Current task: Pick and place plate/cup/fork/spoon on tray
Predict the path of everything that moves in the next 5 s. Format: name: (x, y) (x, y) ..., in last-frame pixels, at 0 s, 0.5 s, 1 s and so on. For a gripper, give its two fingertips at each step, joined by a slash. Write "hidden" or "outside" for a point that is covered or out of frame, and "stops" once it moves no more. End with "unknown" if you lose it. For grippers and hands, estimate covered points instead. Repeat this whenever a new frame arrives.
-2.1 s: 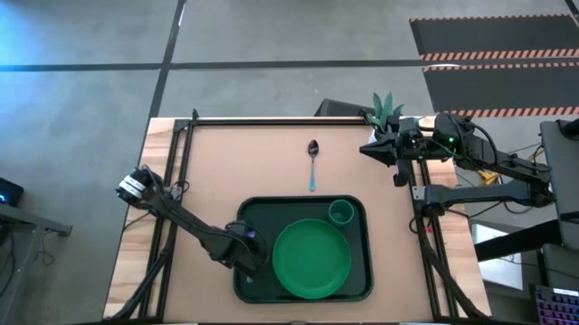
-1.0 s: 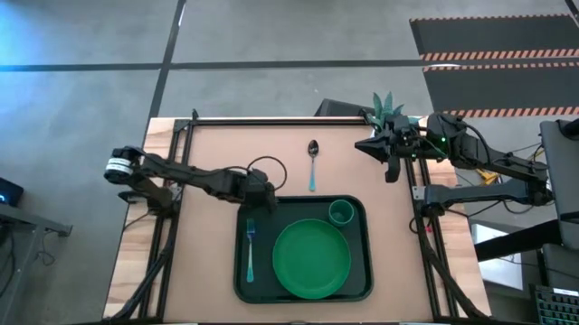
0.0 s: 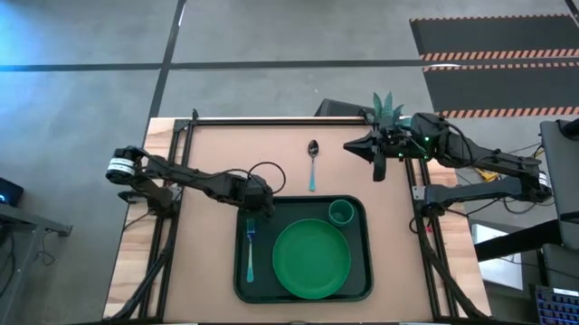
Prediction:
robot's left gripper: (262, 205)/(262, 205) (259, 203)/(259, 203) (256, 201)/(256, 201) (264, 192)/(264, 192) (251, 182)/(251, 182) (247, 183)/(247, 183) (247, 183)/(247, 183) (247, 182)/(247, 182) (247, 182)/(247, 182) (246, 178)/(246, 178) (275, 171)/(275, 171)
robot's right gripper: (347, 145)/(347, 144) (348, 144)/(348, 144) (348, 144)/(348, 144) (351, 154)/(351, 154) (333, 167)/(333, 167) (318, 176)/(318, 176) (312, 176)/(312, 176) (316, 173)/(316, 173) (313, 173)/(313, 173) (301, 165)/(301, 165) (298, 153)/(298, 153)

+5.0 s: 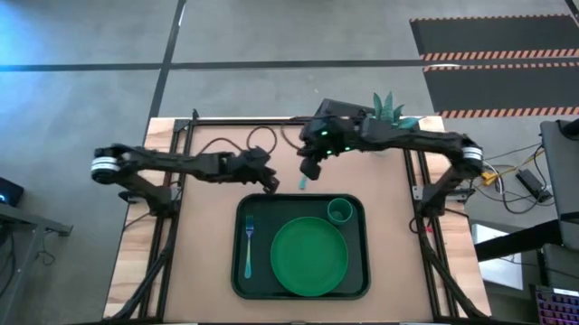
spoon with teal handle: (308, 163) (309, 163) (309, 163) (309, 163) (308, 160) (304, 151) (301, 142) (277, 133) (269, 188) (268, 235) (266, 245)
robot's left gripper: (275, 171)/(275, 171) (309, 168)/(313, 173) (303, 156)/(309, 164) (303, 155)/(309, 162) (304, 163)/(310, 170) (303, 164)/(307, 169) (305, 166)/(306, 166) (274, 138)/(274, 138) (264, 192)/(264, 192) (268, 243)/(268, 243) (270, 252)/(270, 252)
robot's right gripper: (298, 153)/(298, 153) (325, 139)/(325, 139) (326, 152)/(326, 152) (329, 150)/(329, 150) (328, 151)/(328, 151) (327, 152)/(327, 151) (327, 152)/(327, 152) (329, 151)/(329, 151) (332, 149)/(332, 149) (332, 149)/(332, 149) (337, 157)/(337, 157)

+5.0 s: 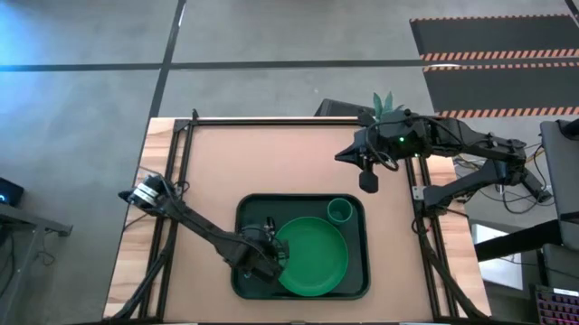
spoon with teal handle: (266, 245) (260, 246) (258, 241) (259, 246) stops
robot's left gripper: (270, 252)/(270, 252) (261, 253)/(261, 253) (259, 247)/(259, 247) (261, 253)/(261, 253) (263, 256)/(263, 256) (260, 253)/(260, 253) (262, 258)/(262, 258) (260, 261)/(260, 261) (258, 255)/(262, 255) (264, 218)/(267, 219) (244, 182)/(248, 183)
robot's right gripper: (337, 157)/(337, 157) (338, 159)/(338, 159) (337, 157)/(337, 157) (337, 158)/(337, 157) (337, 158)/(337, 158) (337, 158)/(337, 158) (337, 158)/(337, 158) (337, 158)/(337, 158) (337, 158)/(337, 158) (340, 163)/(340, 163) (327, 191)/(327, 191)

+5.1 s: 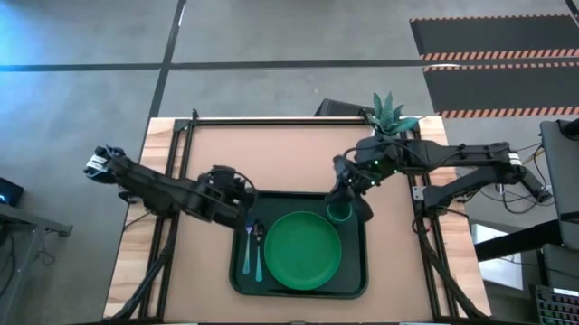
robot's left gripper: (241, 179)/(245, 180) (234, 165)/(238, 167) (233, 158)/(237, 160) (231, 161)/(235, 163) (239, 180)/(241, 182) (243, 180)/(243, 180) (246, 181)/(246, 181) (245, 191)/(245, 191) (250, 193)/(250, 194) (253, 198)/(253, 198) (253, 200)/(253, 200)
robot's right gripper: (326, 200)/(326, 200) (319, 215)/(319, 215) (340, 203)/(340, 202) (368, 212)/(368, 212) (357, 219)/(357, 219) (354, 211)/(354, 211) (352, 209)/(352, 209) (352, 209)/(352, 209) (354, 208)/(354, 208) (355, 208)/(355, 207) (361, 208)/(361, 208)

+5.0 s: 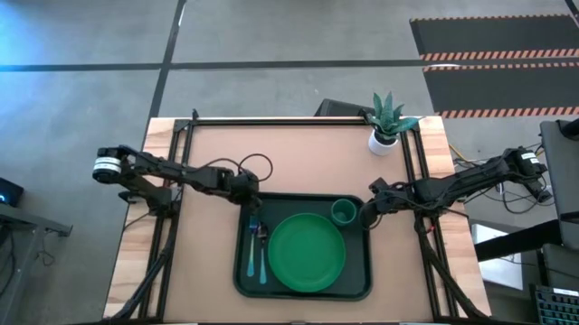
spoon with teal handle: (263, 253) (265, 249) (256, 238) (253, 236) (253, 236) (254, 234) (256, 230) stops
fork with teal handle: (252, 245) (253, 242) (246, 232) (243, 228) (243, 228) (244, 227) (246, 223) stops
green plate: (307, 253) (308, 247) (299, 237) (296, 235) (296, 234) (297, 232) (299, 229) stops
green cup: (344, 212) (342, 205) (334, 198) (332, 196) (331, 195) (332, 194) (333, 190) stops
dark green tray: (303, 247) (305, 242) (295, 232) (293, 230) (293, 230) (294, 228) (295, 224) stops
robot's left gripper: (253, 200)/(253, 200) (253, 198)/(253, 198) (246, 187)/(246, 187) (246, 185)/(246, 185) (247, 185)/(247, 185) (251, 181)/(251, 181) (251, 175)/(251, 175) (259, 167)/(259, 167) (252, 165)/(252, 165) (248, 171)/(248, 171) (249, 178)/(249, 178)
robot's right gripper: (361, 208)/(361, 208) (361, 200)/(361, 200) (357, 194)/(358, 194) (349, 193)/(349, 193) (345, 198)/(345, 198) (344, 185)/(344, 185) (345, 181)/(345, 181) (346, 172)/(346, 172) (353, 175)/(353, 175) (347, 181)/(347, 181) (346, 181)/(346, 181)

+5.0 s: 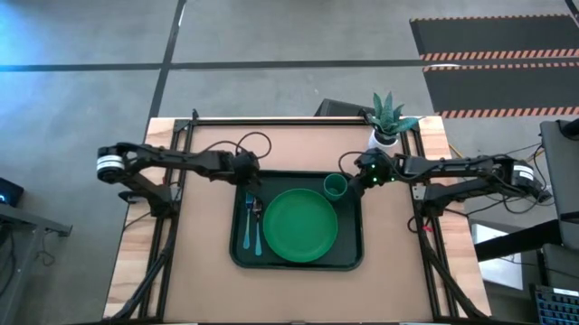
robot's left gripper: (249, 178)/(249, 178) (248, 179)/(248, 179) (247, 180)/(247, 180) (248, 180)/(248, 180) (248, 178)/(248, 178) (246, 176)/(246, 176) (253, 163)/(253, 163) (248, 163)/(248, 163) stops
robot's right gripper: (346, 181)/(346, 181) (345, 184)/(345, 184) (341, 179)/(341, 179) (345, 177)/(345, 177) (347, 173)/(347, 173) (347, 171)/(347, 171) (343, 170)/(343, 170) (334, 209)/(335, 209) (325, 224)/(325, 224) (324, 227)/(324, 227) (327, 236)/(327, 236)

